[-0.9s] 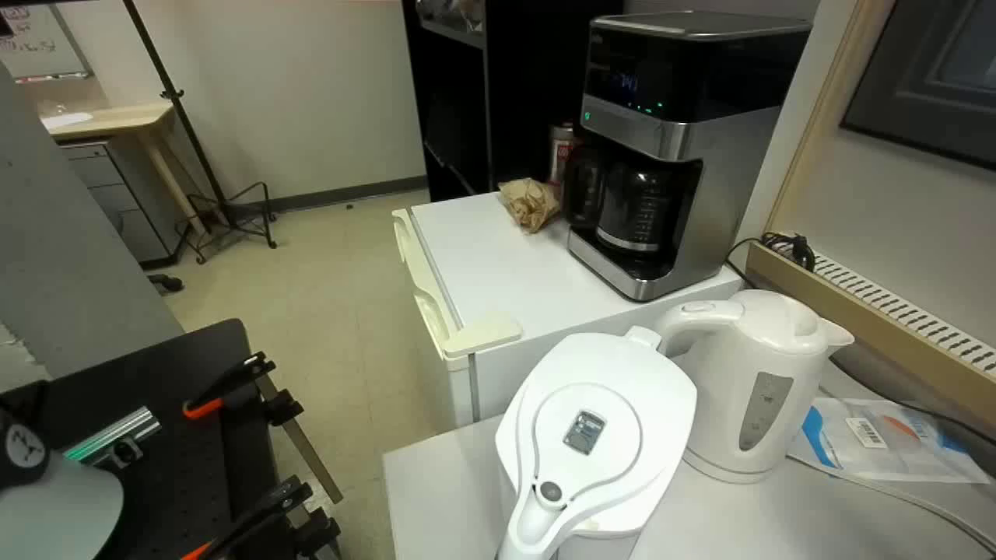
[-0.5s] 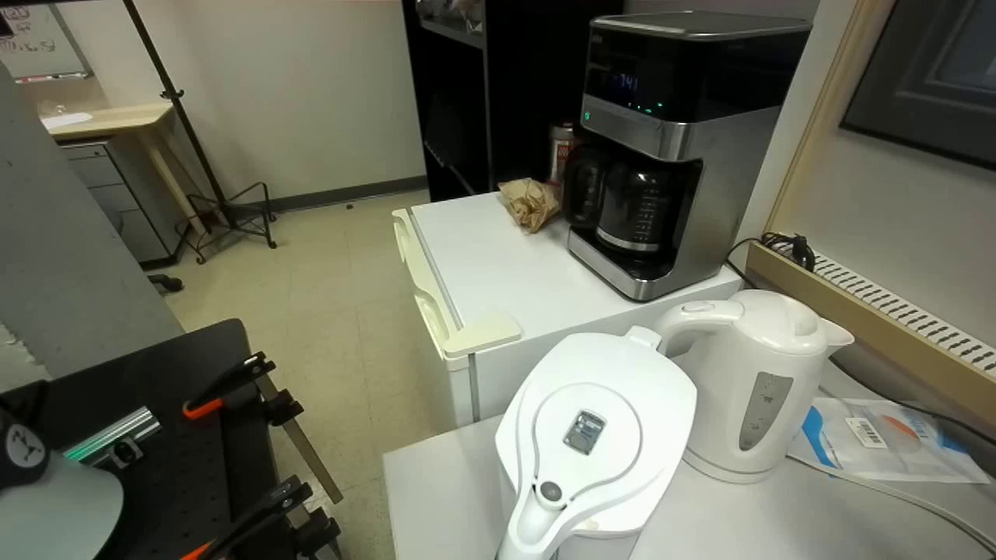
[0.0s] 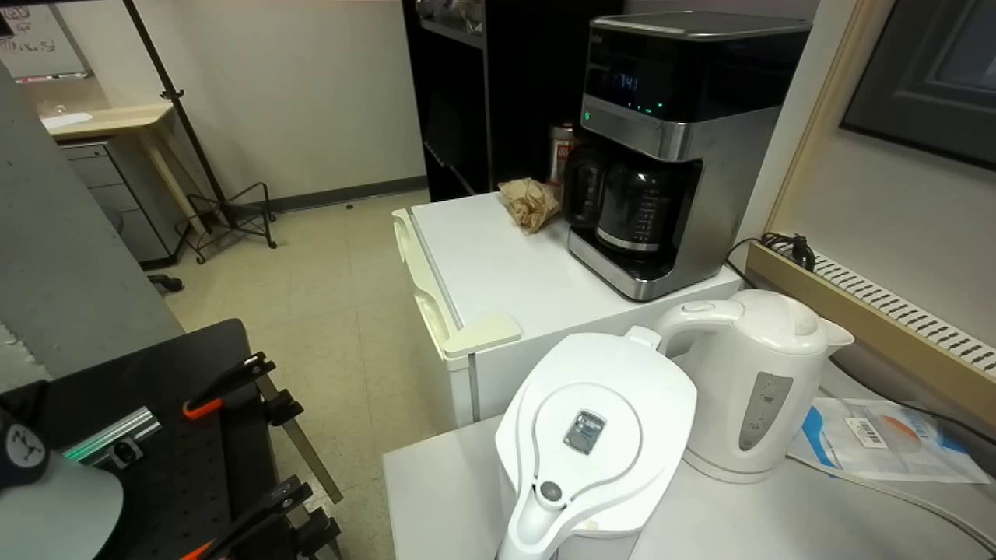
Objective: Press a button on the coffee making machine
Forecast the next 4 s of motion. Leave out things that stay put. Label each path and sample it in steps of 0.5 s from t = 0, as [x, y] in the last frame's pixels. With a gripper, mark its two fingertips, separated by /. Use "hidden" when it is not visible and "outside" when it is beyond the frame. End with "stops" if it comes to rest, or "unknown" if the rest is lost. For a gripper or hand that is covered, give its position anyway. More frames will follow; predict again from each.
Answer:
black robot gripper: outside [270, 33]/[282, 28] [393, 78]/[395, 74] [503, 100]/[500, 96] [583, 109]/[577, 105] [625, 118]/[618, 113] [649, 126]/[643, 120] [642, 124]/[636, 118] [582, 110]/[577, 105]

